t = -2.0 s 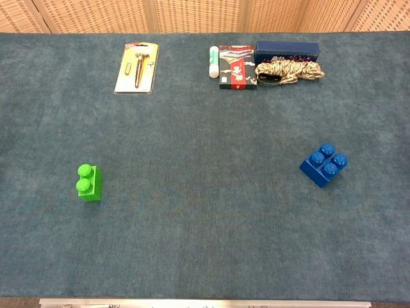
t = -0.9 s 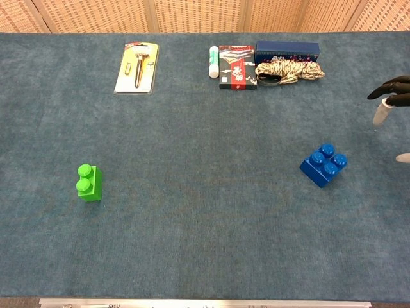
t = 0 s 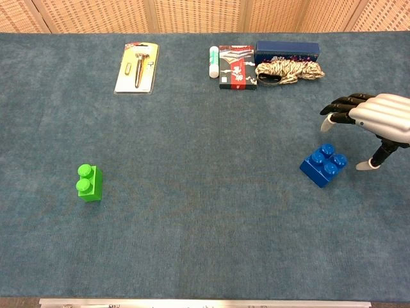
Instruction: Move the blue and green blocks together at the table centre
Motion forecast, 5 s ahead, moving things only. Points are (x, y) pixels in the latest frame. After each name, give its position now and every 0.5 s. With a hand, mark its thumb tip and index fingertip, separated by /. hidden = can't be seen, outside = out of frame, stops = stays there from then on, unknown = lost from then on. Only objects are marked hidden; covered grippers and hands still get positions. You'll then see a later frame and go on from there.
blue four-stud block: (324, 166) (324, 166) (323, 166) (320, 164) (310, 156) (292, 145) (264, 133) (236, 131) (218, 133) (210, 130) (211, 128)
right robot hand: (357, 167)/(324, 130) (348, 173)/(315, 139) (341, 173)/(315, 146) (337, 173)/(314, 145) (326, 167)/(307, 137) (307, 157)/(290, 126) (278, 146)/(265, 114) (248, 145)/(241, 112) (226, 148)/(226, 115) (215, 145)/(220, 113) (216, 143)/(223, 112)

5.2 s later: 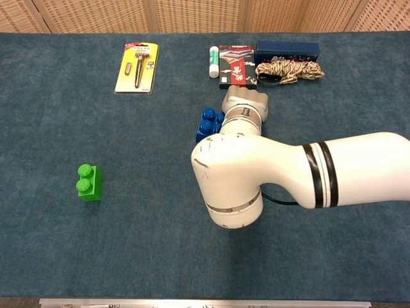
blue four-stud block: (212, 128) (207, 135) stops
left robot hand: outside outside outside outside outside outside outside outside (12, 182)/(22, 129) (41, 188)/(60, 135) (68, 194)/(88, 141)
right robot hand: (217, 142)/(224, 112) (211, 150)/(218, 119) (216, 147)/(218, 117) (240, 131)/(239, 88) (295, 114)/(281, 57) (354, 126)/(322, 70) (393, 141)/(358, 80) outside outside outside outside

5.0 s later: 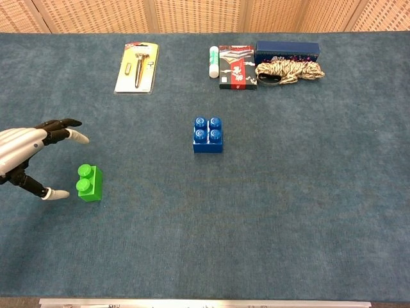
green two-stud block: (90, 183) (90, 183) (90, 183) (89, 182) (86, 179) (84, 178) (84, 178) (84, 178) (83, 180) (81, 178) (83, 157)
left robot hand: (68, 194)/(88, 141) (86, 203)/(107, 151) (88, 201)/(108, 152) (86, 197)/(104, 149) (79, 195)/(98, 148) (73, 197)/(94, 153) (68, 194)/(93, 152) (69, 194)/(90, 158) (71, 194)/(89, 162) (70, 192)/(87, 161) (71, 171)/(88, 138)

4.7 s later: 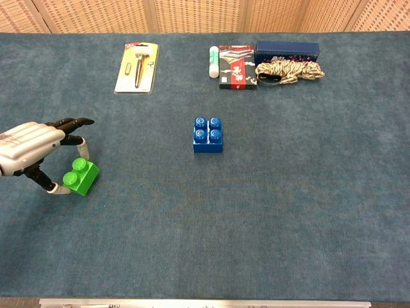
green two-stud block: (81, 176) (84, 144) (100, 125) (120, 111) (143, 108) (166, 109) (183, 111) (192, 118) (199, 121) (203, 123) (204, 123)
left robot hand: (69, 191)/(86, 159) (72, 158)/(90, 124) (90, 139)/(104, 107) (112, 125)/(120, 91) (138, 122)/(141, 88) (163, 122)/(163, 89) (181, 125)/(180, 92) (190, 131)/(187, 98) (198, 135)/(196, 101) (201, 137)/(199, 105) (203, 136)/(201, 104)

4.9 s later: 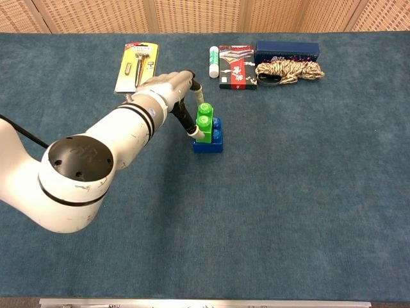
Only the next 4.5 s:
blue four-stud block: (208, 135) (208, 135) (208, 135) (209, 137) (210, 140) (210, 143) (209, 146) stops
green two-stud block: (204, 123) (204, 121) (197, 121) (200, 125) (202, 129) (203, 133) (202, 134) stops
left robot hand: (203, 137)/(201, 104) (204, 135)/(200, 103) (196, 133)/(193, 101) (199, 139)/(195, 107) (200, 143)/(198, 111) (202, 147)/(200, 115) (198, 145)/(199, 107) (176, 134)/(182, 78) (116, 119)/(127, 61) (44, 136)/(61, 76)

